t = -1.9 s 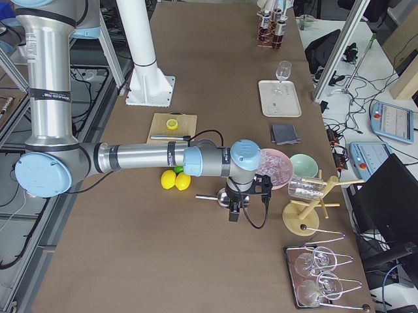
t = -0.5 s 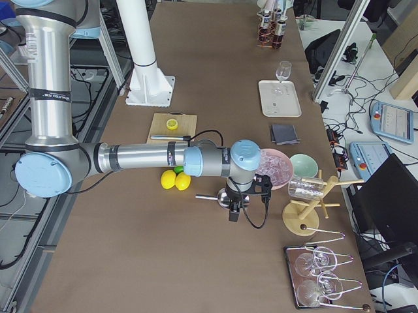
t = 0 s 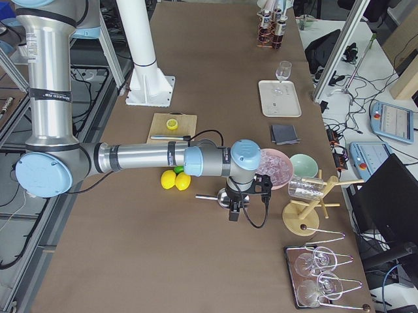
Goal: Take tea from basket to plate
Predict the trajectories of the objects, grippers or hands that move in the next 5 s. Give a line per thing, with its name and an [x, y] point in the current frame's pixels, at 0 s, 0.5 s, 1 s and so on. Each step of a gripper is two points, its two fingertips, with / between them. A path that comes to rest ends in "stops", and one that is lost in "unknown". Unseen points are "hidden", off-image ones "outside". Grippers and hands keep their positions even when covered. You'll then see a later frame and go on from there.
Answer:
tea bottle with white cap: [279, 33] [279, 33] [279, 33] [279, 30] [278, 24] [273, 22] [263, 29] [254, 36] [244, 45] [235, 56] [229, 64]
copper wire bottle basket: [270, 31] [270, 31] [270, 31] [269, 28] [268, 22] [264, 20] [254, 26] [245, 31] [235, 40] [226, 52] [220, 59]
robot's left gripper: outside outside outside outside outside outside outside outside [248, 1]/[244, 1] [235, 13]/[231, 13] [226, 21]/[222, 21]
robot's right gripper: [233, 195]/[232, 217] [233, 195]/[232, 217] [233, 195]/[232, 217] [233, 196]/[232, 218] [233, 196]/[231, 218] [233, 196]/[231, 218] [233, 196]/[231, 218] [233, 195]/[231, 217] [233, 195]/[232, 217] [232, 194]/[232, 215] [236, 180]/[238, 201]

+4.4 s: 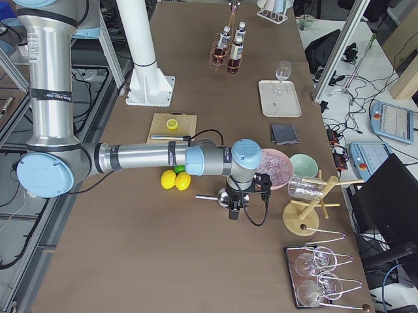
tea bottle with white cap: [236, 55] [230, 63] [224, 70] [223, 76] [221, 79] stops
copper wire bottle basket: [227, 51] [220, 58] [215, 66] [213, 71] [212, 74] stops
robot's left gripper: [237, 12]/[233, 12] [227, 20]/[224, 20] [221, 29]/[217, 29] [218, 35]/[214, 35] [218, 40]/[215, 40] stops
robot's right gripper: [232, 194]/[232, 216] [235, 184]/[236, 205] [258, 133]/[264, 150] [258, 88]/[268, 102] [241, 60]/[250, 74] [222, 60]/[232, 73] [215, 61]/[226, 73] [211, 61]/[222, 72] [214, 61]/[225, 70] [218, 63]/[229, 72] [218, 63]/[228, 71]

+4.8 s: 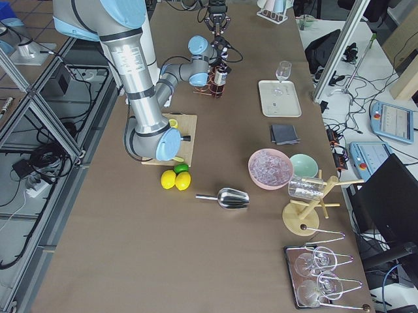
tea bottle with white cap: [219, 80] [219, 78] [219, 76] [219, 74] [223, 59] [248, 68] [274, 79] [294, 85] [294, 87] [293, 89] [289, 90]
robot's right gripper: [218, 63]/[229, 71] [217, 62]/[227, 70] [221, 65]/[225, 68] [221, 58]/[225, 61] [227, 43]/[231, 47] [250, 43]/[254, 48] [285, 64]/[290, 69] [299, 67]/[303, 71] [298, 69]/[301, 73] [296, 75]/[299, 78] [292, 74]/[296, 78]

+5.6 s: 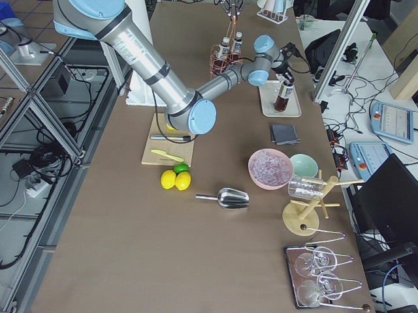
copper wire bottle basket: [227, 57] [238, 41] [250, 26] [261, 11] [263, 13] [266, 19] [268, 24] [269, 26] [269, 28] stops
robot's left gripper: [236, 22]/[232, 23] [249, 2]/[245, 3] outside outside outside outside outside stops
robot's right gripper: [289, 78]/[292, 82] [284, 74]/[293, 84] [286, 73]/[295, 83] [286, 67]/[295, 77] [284, 94]/[292, 108] [265, 134]/[276, 153] [235, 186]/[235, 210] [224, 195]/[220, 219] [223, 190]/[219, 214] stops

